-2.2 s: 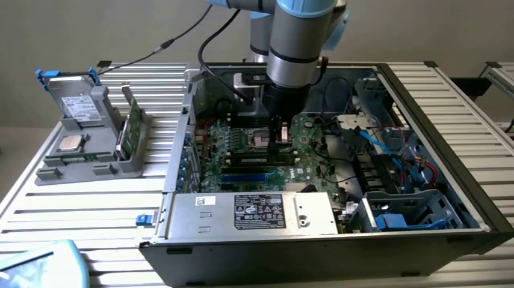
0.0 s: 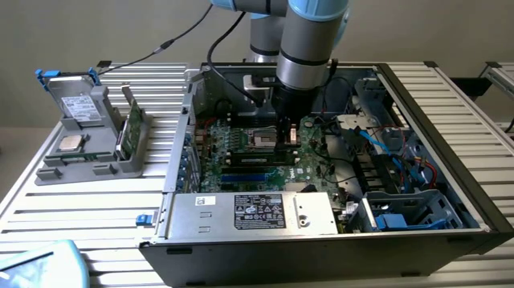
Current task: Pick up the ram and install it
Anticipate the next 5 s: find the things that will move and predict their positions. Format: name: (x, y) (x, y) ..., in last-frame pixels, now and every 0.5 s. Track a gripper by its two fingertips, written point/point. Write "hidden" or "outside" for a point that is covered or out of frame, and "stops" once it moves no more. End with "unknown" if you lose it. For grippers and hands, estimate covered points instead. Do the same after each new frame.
gripper: (279, 153)/(279, 153) (279, 154)/(279, 154) (279, 154)/(279, 155) (279, 155)/(279, 155) (279, 155)/(279, 155) (278, 153)/(278, 154) (274, 154)/(274, 154) (270, 154)/(270, 154) (265, 154)/(265, 154) stops

